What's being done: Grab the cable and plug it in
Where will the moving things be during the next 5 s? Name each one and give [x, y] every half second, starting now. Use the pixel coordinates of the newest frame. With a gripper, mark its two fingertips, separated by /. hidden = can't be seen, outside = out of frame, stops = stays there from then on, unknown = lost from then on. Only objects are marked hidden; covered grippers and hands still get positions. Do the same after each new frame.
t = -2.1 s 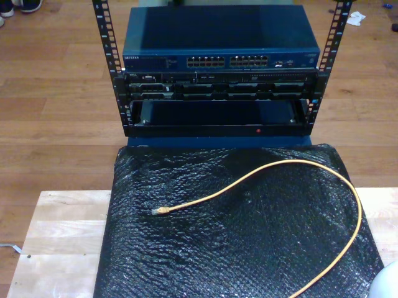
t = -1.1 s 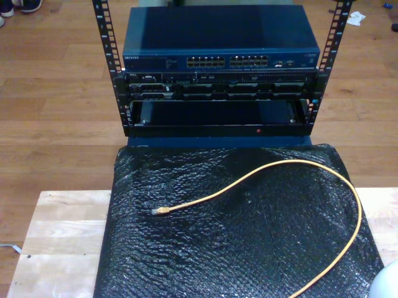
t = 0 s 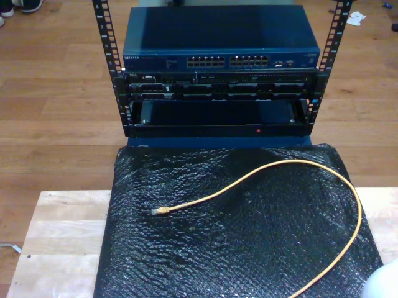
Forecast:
robot's left gripper: outside outside outside [10, 281]/outside [28, 263]/outside [54, 263]/outside [54, 255]/outside [52, 256]/outside [53, 258]/outside stops
robot's right gripper: outside outside outside outside outside outside outside [345, 138]/[336, 103] [242, 167]/[233, 132] [195, 197]/[189, 162] [180, 213]/[175, 180]

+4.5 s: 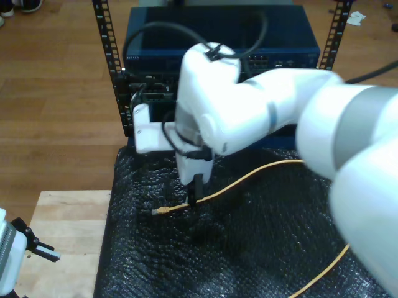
yellow ethernet cable: [285, 208] [285, 208] [285, 208] [285, 208] [285, 208] [285, 208] [286, 207] [290, 205] [303, 207] [310, 205] [311, 205]
robot's left gripper: [54, 259]/outside [54, 259]/outside [54, 260]/outside [55, 260]/outside [55, 261]/outside [55, 261]/outside [61, 262]/outside [62, 253]/outside [110, 218]/[100, 259] [150, 204]/[141, 243] [173, 169]/[167, 207]
robot's right gripper: [195, 197]/[189, 162] [180, 213]/[175, 180] [176, 225]/[173, 192] [174, 215]/[172, 196] [174, 212]/[172, 200] [173, 208]/[172, 203] [184, 199]/[182, 193] [197, 194]/[196, 188] [216, 188]/[216, 182] [224, 169]/[224, 163] [224, 166]/[224, 161]

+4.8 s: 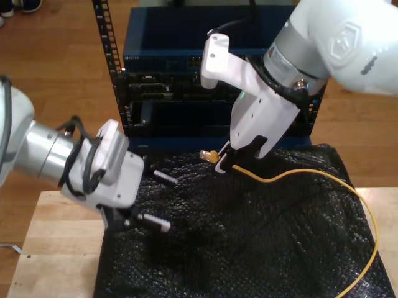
yellow ethernet cable: [311, 205] [311, 206] [311, 207] [311, 208] [311, 208] [311, 209] [313, 210] [314, 211] [305, 203] [296, 196] [288, 196]
robot's left gripper: [172, 188]/[164, 227] [183, 151]/[178, 188] [195, 144]/[189, 177] [196, 152]/[193, 173] [198, 159]/[196, 170] [200, 162]/[199, 171] [201, 166]/[200, 171] [208, 172]/[207, 176] [184, 159]/[183, 162] [176, 142]/[174, 144] [167, 141]/[164, 142]
robot's right gripper: [226, 166]/[226, 160] [223, 167]/[224, 161] [222, 170]/[223, 164] [222, 171]/[223, 166] [222, 173]/[223, 168] [222, 174]/[223, 169] [222, 174]/[222, 169] [224, 177]/[222, 144] [233, 152]/[226, 103] [233, 155]/[220, 96] [204, 156]/[189, 94]

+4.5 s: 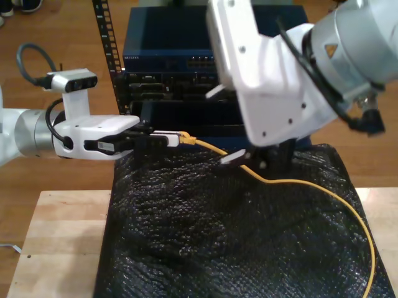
yellow ethernet cable: [296, 196] [288, 196] [279, 196] [271, 197] [267, 196] [267, 196] [269, 194] [269, 195] [268, 192] [266, 189] [268, 179]
robot's left gripper: [176, 142]/[174, 144] [167, 141]/[164, 142] [162, 132]/[158, 133] [158, 129]/[153, 130] [153, 128]/[148, 129] [153, 129]/[148, 130] [153, 129]/[148, 130] [154, 130]/[149, 131] [154, 131]/[149, 131] [164, 131]/[124, 134] [166, 125]/[129, 129]
robot's right gripper: [233, 155]/[220, 96] [204, 156]/[189, 94] [180, 163]/[164, 101] [177, 149]/[167, 106] [175, 136]/[169, 102] [173, 134]/[168, 108] [172, 129]/[169, 112] [172, 131]/[169, 114] [170, 126]/[169, 118] [170, 126]/[169, 118] [168, 112]/[167, 104]

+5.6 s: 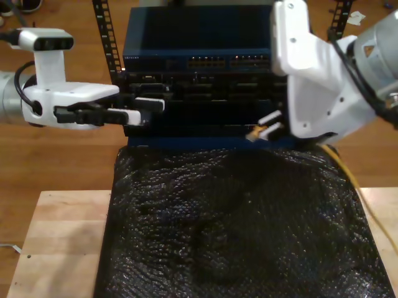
yellow ethernet cable: [341, 179] [357, 180] [362, 180] [362, 185] [363, 191] [364, 196] [365, 200] [366, 203] [364, 194] [359, 188] [350, 182]
robot's left gripper: [158, 110]/[135, 119] [117, 139]/[110, 160] [41, 175]/[28, 208] outside outside outside outside outside outside outside outside
robot's right gripper: [272, 136]/[272, 130] [309, 148]/[309, 142] [323, 160]/[323, 155] [325, 171]/[325, 166] [326, 182]/[326, 177] [328, 190]/[327, 185] [330, 197]/[330, 192] [330, 202]/[330, 198] [330, 186]/[330, 181] [329, 171]/[329, 166] [306, 142]/[306, 136]

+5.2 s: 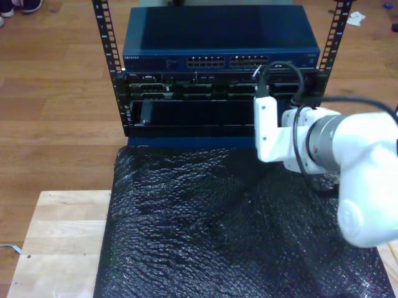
yellow ethernet cable: [345, 178] [339, 174] [333, 174] [333, 176] [332, 176] [335, 171] [331, 165] [333, 162] [333, 164] [334, 166] [333, 168]
robot's right gripper: [281, 140]/[281, 135] [264, 120]/[264, 115] [259, 105]/[259, 101] [259, 105]/[260, 101] [259, 109]/[260, 105] [267, 99]/[268, 95] [266, 80]/[267, 76] [269, 75]/[270, 71] [265, 75]/[266, 71] [274, 75]/[275, 72] [270, 72]/[270, 69]

